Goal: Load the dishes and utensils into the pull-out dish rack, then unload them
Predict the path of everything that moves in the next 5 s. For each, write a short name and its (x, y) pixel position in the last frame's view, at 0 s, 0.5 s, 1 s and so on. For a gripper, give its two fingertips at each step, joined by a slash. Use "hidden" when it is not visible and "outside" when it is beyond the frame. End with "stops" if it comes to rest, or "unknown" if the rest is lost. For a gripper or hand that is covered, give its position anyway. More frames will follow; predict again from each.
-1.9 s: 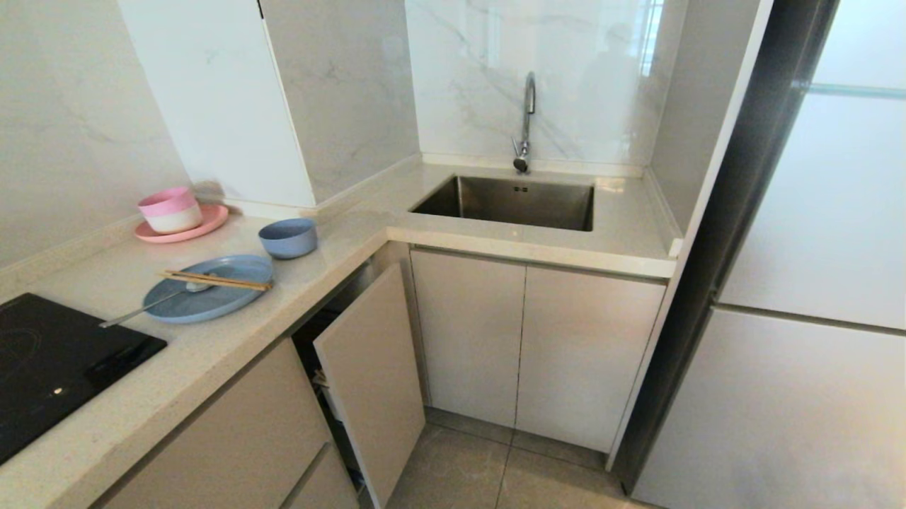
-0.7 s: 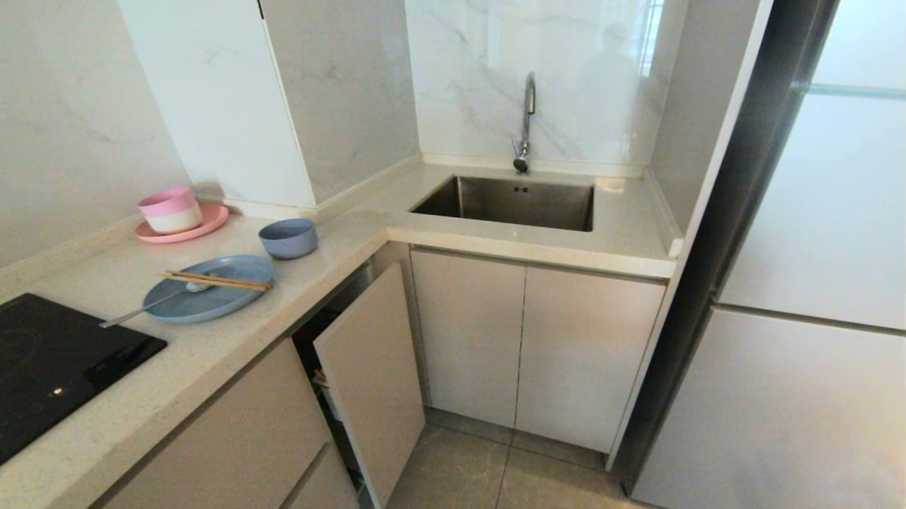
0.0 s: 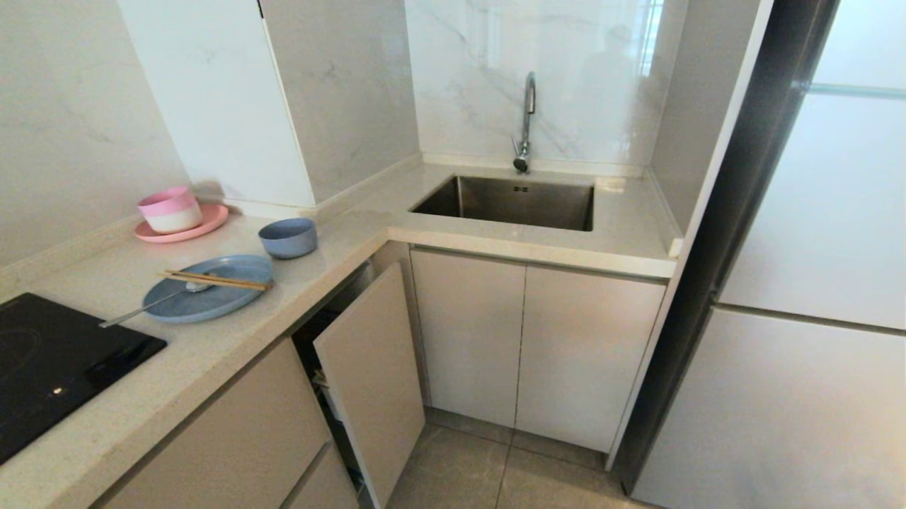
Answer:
robot's left gripper: outside (231, 170)/(233, 170) (304, 238)/(305, 238) (331, 276)/(332, 277) (343, 303)/(344, 304) (339, 310)/(340, 310) (333, 312)/(345, 316) (326, 306)/(362, 317) (328, 314)/(372, 328) (331, 320)/(376, 333) (339, 323)/(386, 338)

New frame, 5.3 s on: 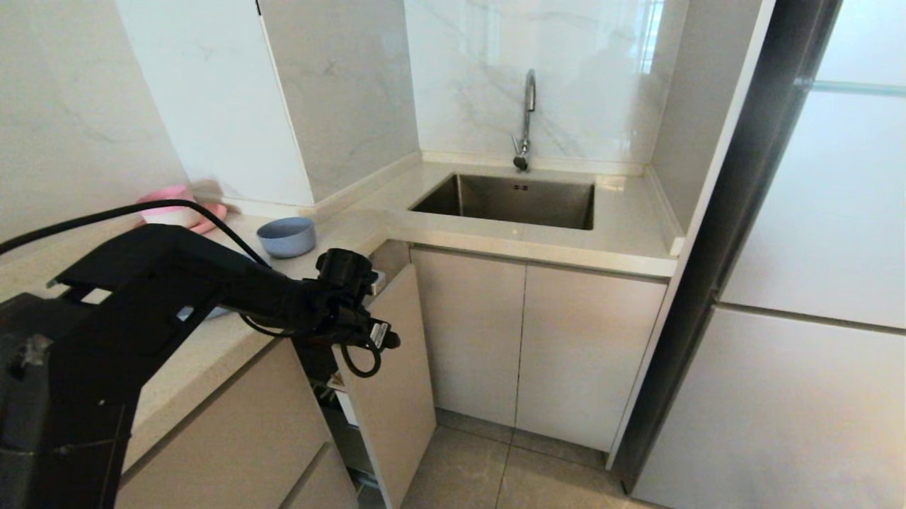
pull-out dish rack drawer: (374, 386) (384, 390) (394, 393) (403, 397) (411, 399) (419, 401) stops
robot's left gripper: (350, 328)/(397, 343) (379, 333)/(427, 350) (409, 334)/(457, 356) (432, 341)/(480, 366) (454, 346)/(502, 374) (476, 349)/(525, 381) (491, 355)/(540, 387) (498, 355)/(549, 388) (488, 353)/(539, 385) (474, 349)/(527, 377) (472, 330)/(531, 357)

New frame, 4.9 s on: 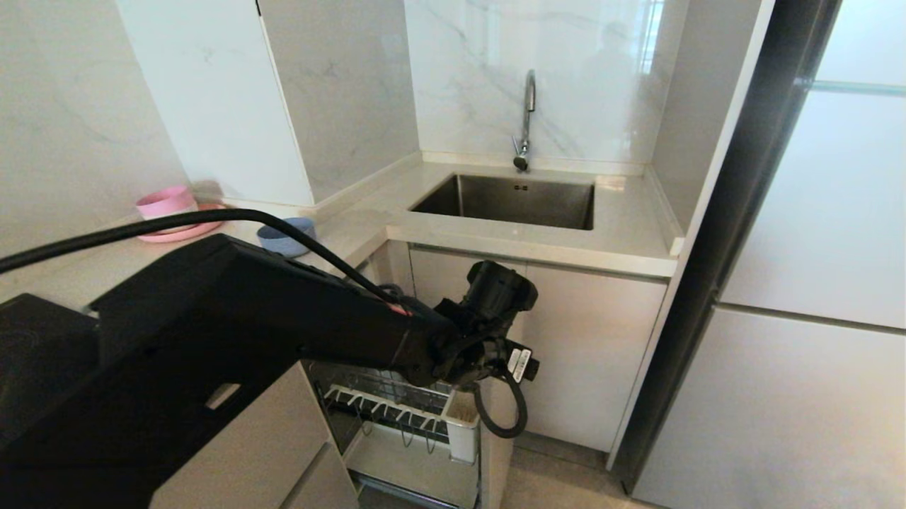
blue bowl: (289, 238) (289, 238) hidden (289, 238) (289, 238) (289, 238) (289, 238) (289, 238) (289, 238) (287, 236) (276, 222)
robot's left gripper: (473, 333)/(531, 360) (468, 303)/(507, 320) (417, 272)/(419, 273) (187, 225)/(189, 225) outside outside outside stops

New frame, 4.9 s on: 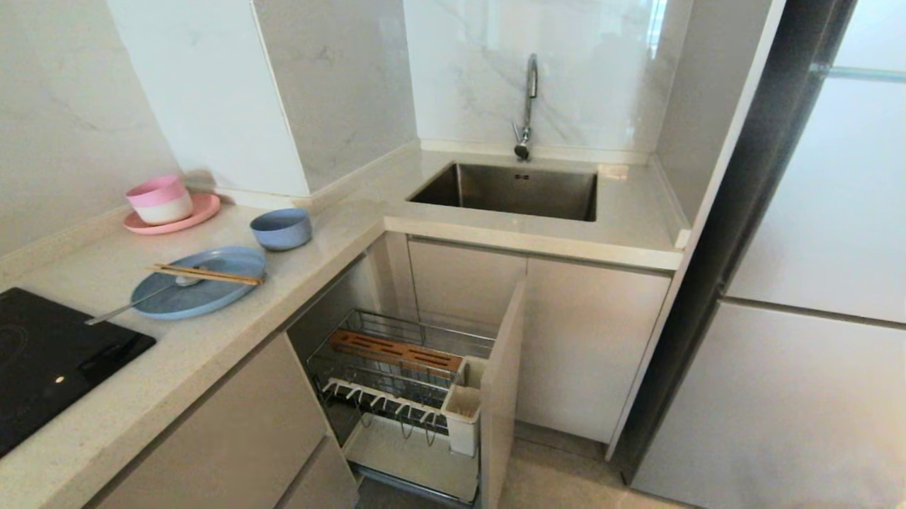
pull-out dish rack drawer: (423, 397) (419, 380) (415, 360) (410, 341) (405, 321) (401, 312) stops
blue bowl: (282, 229) (259, 204) (230, 176) (190, 145) (146, 113) (121, 99) stops

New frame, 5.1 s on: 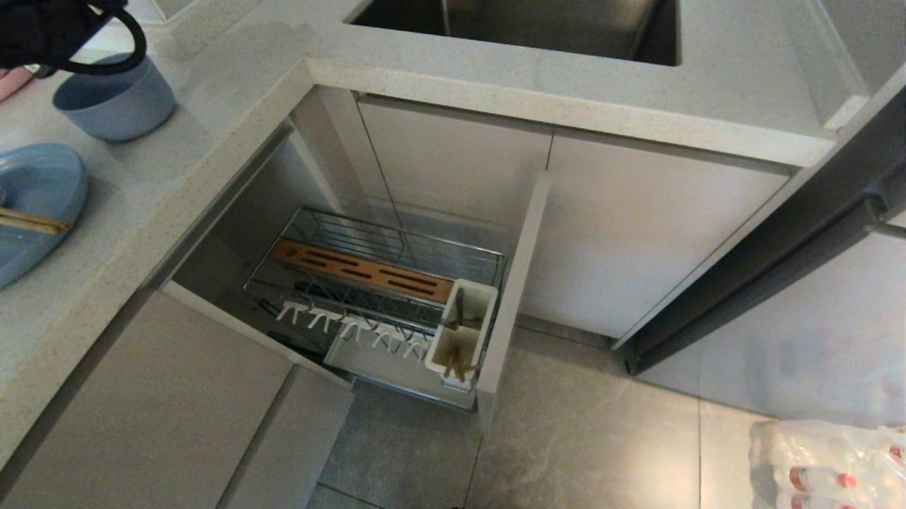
blue bowl: (116, 98) (116, 98) (116, 98) (115, 98) (112, 99) (112, 102) (108, 106) (111, 112) (128, 88) (169, 73) (234, 103)
robot's left gripper: (97, 6)/(99, 5) (111, 38)/(112, 37) (75, 50)/(120, 22) (80, 72)/(147, 33) (103, 93)/(175, 52) (106, 95)/(177, 55) (139, 75)/(143, 73) (147, 79)/(149, 78) (143, 36)/(145, 34) outside outside

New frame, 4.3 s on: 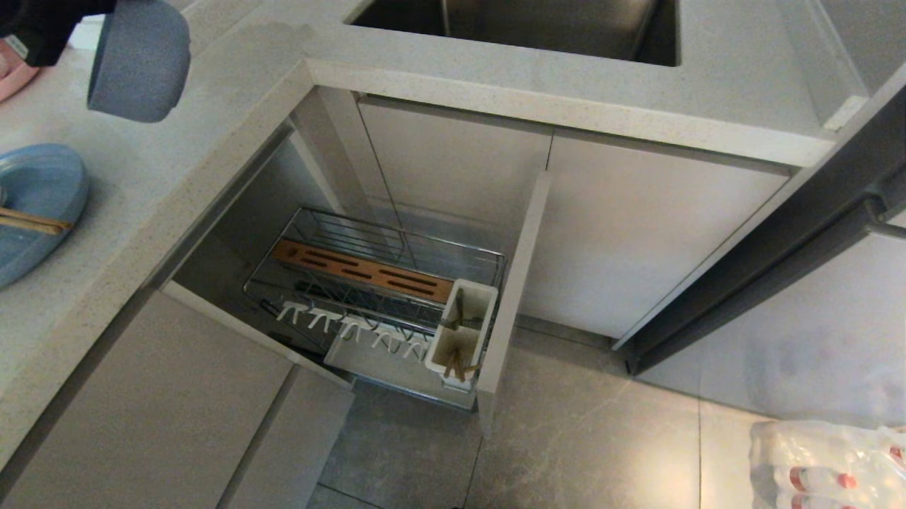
blue bowl: (139, 59) (204, 89) (269, 119) (332, 149) (360, 178) (389, 206) (407, 229) (409, 243) stops
robot's left gripper: outside outside outside (319, 89)/(319, 86) (390, 149)/(391, 147) (397, 180)/(398, 179) (407, 186)/(407, 185) (409, 213)/(409, 212) stops

